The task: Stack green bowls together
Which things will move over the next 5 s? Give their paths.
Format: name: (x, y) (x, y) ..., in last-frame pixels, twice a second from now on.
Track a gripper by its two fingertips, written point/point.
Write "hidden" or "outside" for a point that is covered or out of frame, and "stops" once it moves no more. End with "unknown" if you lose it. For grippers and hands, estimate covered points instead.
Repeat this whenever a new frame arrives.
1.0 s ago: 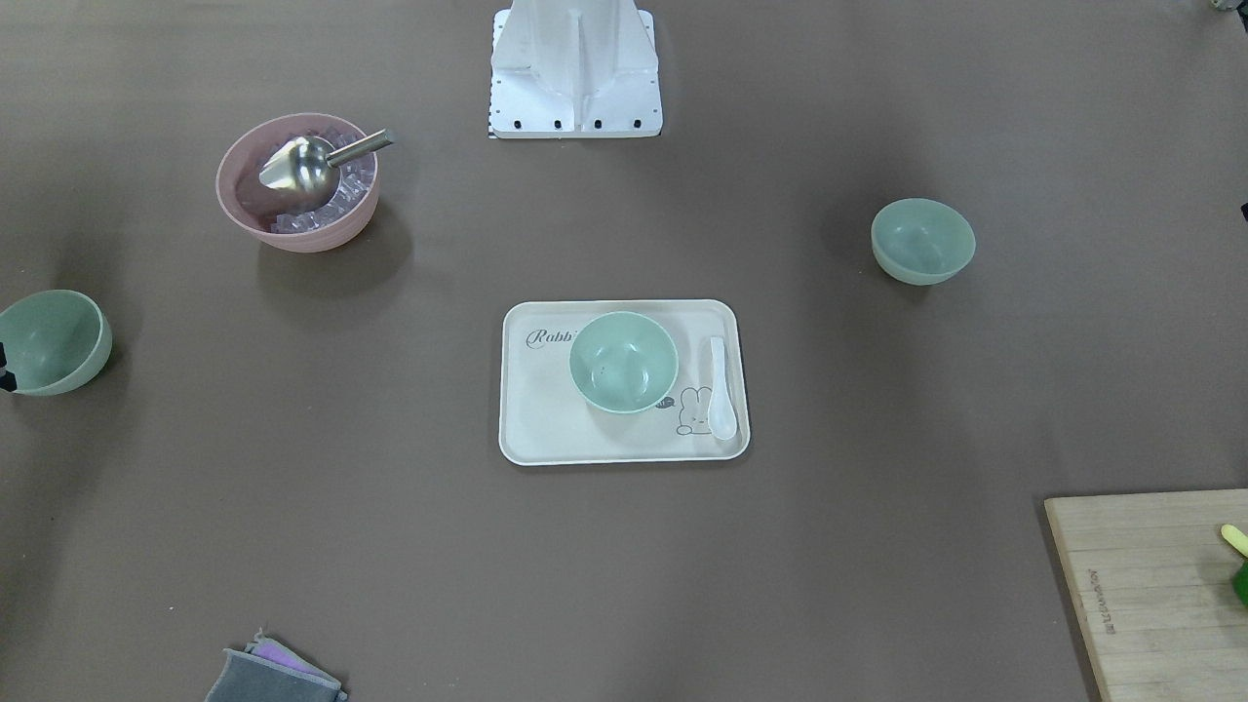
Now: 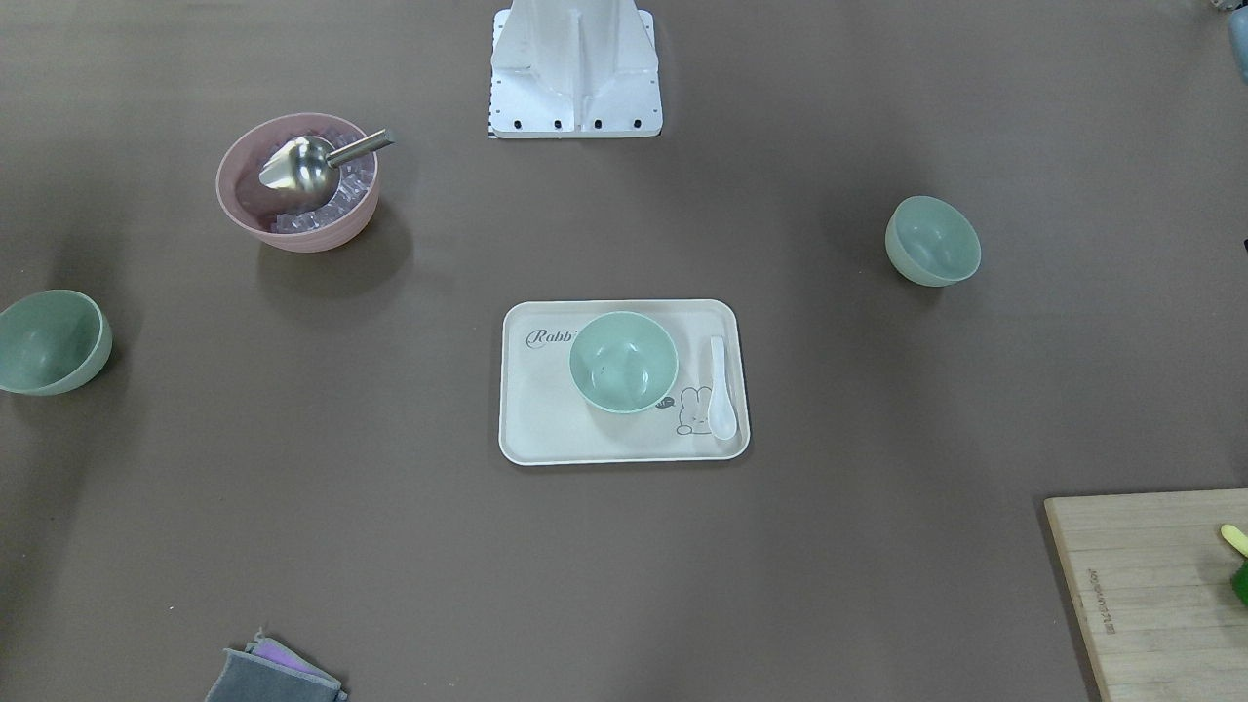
green bowl: (51, 343) (51, 343) (51, 343) (51, 343) (148, 344) (252, 346) (356, 347) (455, 337) (553, 325) (603, 342) (637, 357)
green bowl: (932, 240) (927, 242) (926, 242) (926, 242) (926, 242) (926, 242) (926, 242) (926, 242) (926, 242) (915, 242) (894, 246)
robot's left gripper: outside outside/(1232, 257) outside/(1207, 261) outside/(1204, 263) outside/(1201, 265) (1144, 288)/(1078, 286) (1020, 258)/(959, 260) (1004, 241)/(949, 239) (978, 243)/(939, 241) (950, 245)/(948, 245) (945, 242)/(943, 242)
robot's right gripper: outside outside outside (18, 358)/outside (20, 366)/outside (79, 365)/(76, 367) (298, 364)/(294, 365) (441, 348)/(438, 348) (526, 338)/(523, 338) (568, 349)/(565, 349) (592, 367)/(589, 367)

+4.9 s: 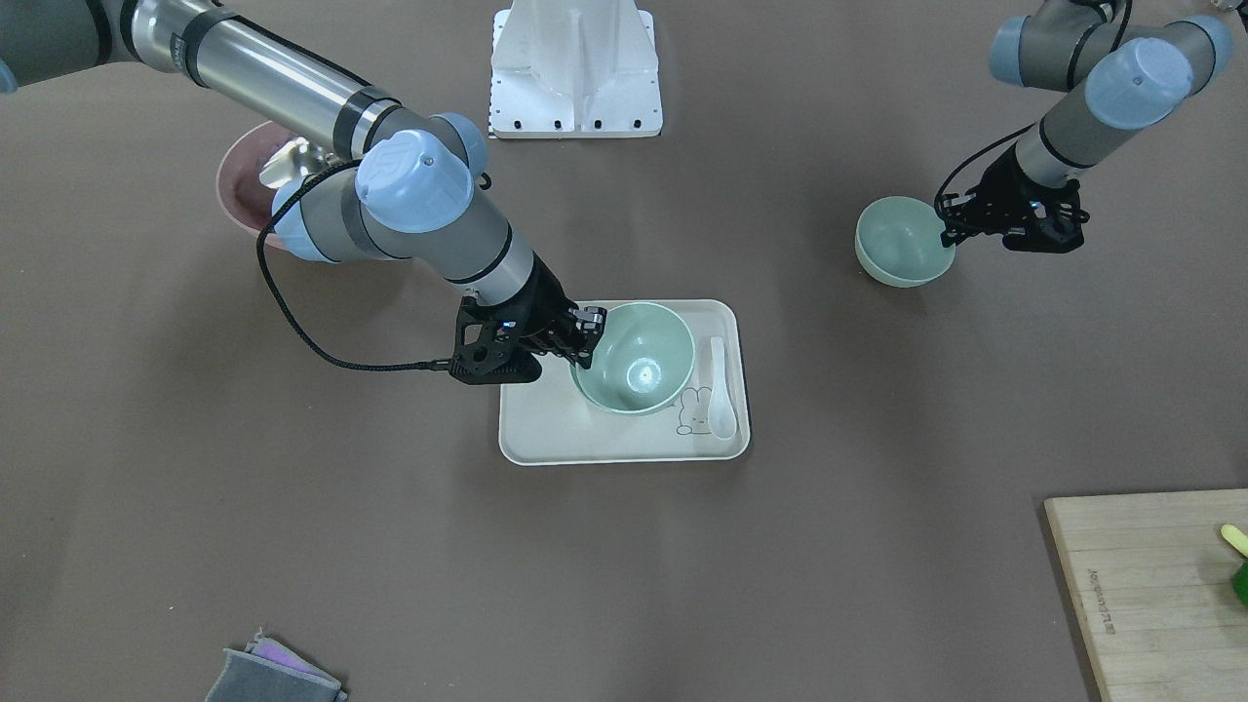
green bowl: (905, 242) (859, 260) (813, 279) (763, 298) (709, 316) (655, 334) (623, 346) stops
robot's left gripper: (946, 243)/(944, 242) (939, 243)/(937, 243) (875, 264)/(873, 264) (812, 292)/(809, 292) (735, 337)/(733, 337) (685, 333)/(682, 333) (692, 336)/(656, 336) (812, 353)/(745, 354) (1079, 360)/(1006, 345) outside/(1179, 296) outside/(1209, 271)
robot's right gripper: (589, 367)/(586, 367) (593, 362)/(586, 362) (592, 340)/(537, 340) (478, 354)/(412, 354) (308, 380)/(244, 385) (210, 388)/(146, 395) (195, 389)/(131, 395) (132, 403)/(63, 411) outside outside outside

